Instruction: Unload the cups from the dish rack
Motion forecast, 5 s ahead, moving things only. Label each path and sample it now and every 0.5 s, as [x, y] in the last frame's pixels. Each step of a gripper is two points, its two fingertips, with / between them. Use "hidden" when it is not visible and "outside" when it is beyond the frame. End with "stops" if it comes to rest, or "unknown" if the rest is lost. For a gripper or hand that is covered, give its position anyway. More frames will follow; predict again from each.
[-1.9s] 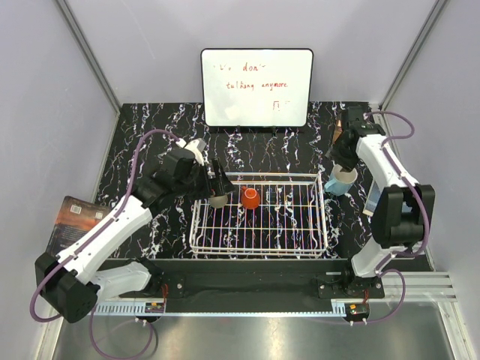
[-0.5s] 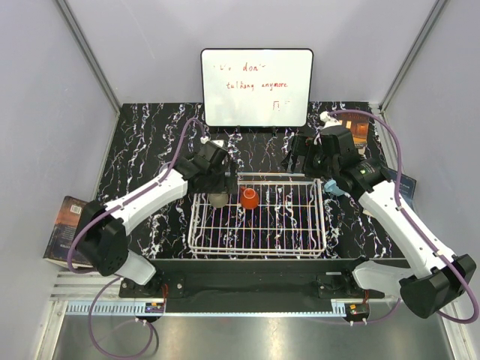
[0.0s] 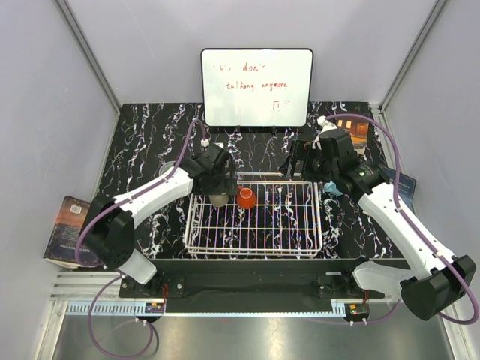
grey-beige mug: [218, 199] [217, 198] [231, 170] [246, 171] [256, 170] [258, 169] [259, 167] [264, 170] [280, 148] [298, 144] [302, 152]
robot's left gripper: [207, 192]/[232, 192] [209, 196]/[225, 196] [220, 174]/[237, 174] [240, 176]/[251, 176] [253, 173]/[258, 174] [257, 172]/[260, 173] [258, 172]/[261, 173] [257, 174]/[264, 175] [229, 176]/[248, 172] [206, 181]/[228, 176] [203, 184]/[226, 180]
robot's right gripper: [281, 169]/[306, 172] [282, 173]/[307, 175] [285, 172]/[309, 174] [277, 166]/[289, 169] [265, 168]/[268, 171] [259, 163]/[260, 165] [258, 165]/[258, 165] [262, 170]/[262, 170] [280, 137]/[280, 137] [294, 138]/[294, 138] [297, 148]/[297, 148]

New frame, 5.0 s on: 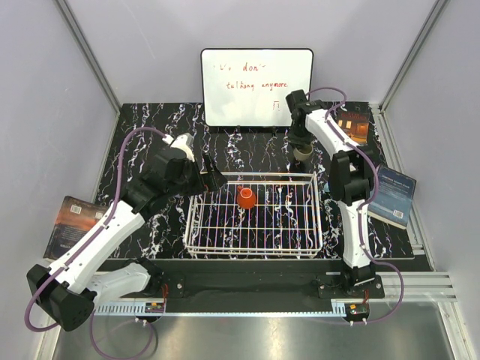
small orange mug: [246, 198] [246, 198] [246, 198] [246, 198] [246, 198] [246, 198] [245, 199] [251, 178] [260, 183] [262, 178] [262, 166]
robot's left gripper: [203, 184]/[226, 180] [204, 186]/[227, 182] [205, 187]/[228, 184] [206, 189]/[230, 187] [223, 193]/[248, 195] [233, 196]/[257, 198] [237, 197]/[253, 198] [246, 176]/[257, 175] [261, 182]/[266, 184] [262, 177]/[268, 178] [263, 164]/[270, 165]
robot's right gripper: [297, 149]/[297, 149] [298, 159]/[298, 159] [292, 162]/[300, 164] [279, 128]/[301, 135] [278, 145]/[302, 151] [279, 157]/[303, 161] [281, 161]/[305, 166] [278, 156]/[298, 164] [268, 153]/[276, 160] [268, 157]/[274, 163] [267, 161]/[272, 167]

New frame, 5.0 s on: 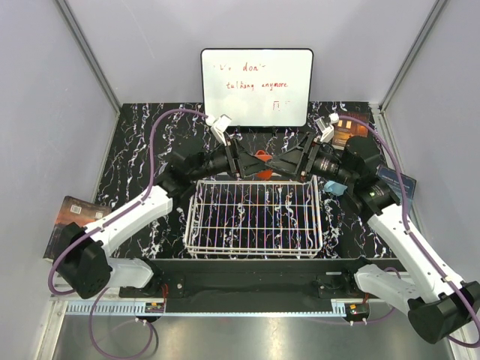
small orange mug: [263, 165] [251, 154] [252, 160] [256, 167] [264, 174] [256, 167] [253, 164] [259, 167] [262, 166] stops
robot's left gripper: [263, 164]/[270, 165] [254, 156]/[260, 157] [258, 158]/[257, 158] [261, 164]/[260, 165] [273, 176]/[272, 176] [263, 169]/[265, 168] [257, 163]/[259, 163] [264, 166]/[265, 166] [267, 164]/[269, 165] stops
robot's right gripper: [267, 162]/[272, 167] [269, 155]/[276, 159] [266, 154]/[273, 158] [261, 150]/[267, 155] [259, 149]/[262, 153] [261, 151]/[268, 157] [261, 152]/[268, 157] [258, 151]/[264, 156] [258, 156]/[260, 159] [259, 159]/[259, 159] [262, 159]/[262, 159]

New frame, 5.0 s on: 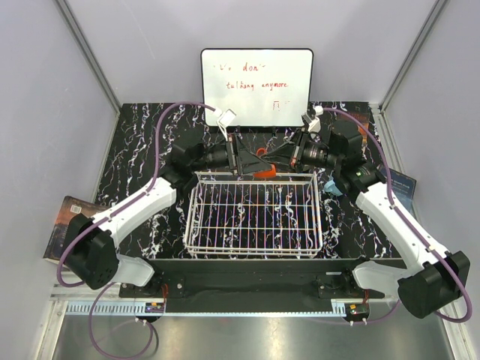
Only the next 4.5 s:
small orange mug: [264, 165] [264, 164] [279, 148] [291, 140] [286, 149] [281, 155] [280, 158] stops
robot's left gripper: [267, 163]/[272, 166] [263, 171]/[272, 170] [238, 165]/[250, 163] [217, 176]/[234, 171] [207, 185]/[225, 180] [203, 189]/[222, 183] [202, 189]/[222, 183] [201, 193]/[221, 188] [199, 193]/[219, 187] [191, 194]/[214, 189]
robot's right gripper: [262, 160]/[262, 160] [262, 160]/[262, 160] [267, 154]/[267, 154] [287, 139]/[287, 139] [279, 139]/[279, 139] [276, 152]/[276, 152] [275, 155]/[275, 155] [269, 161]/[275, 161] [257, 141]/[281, 142] [277, 149]/[305, 150]

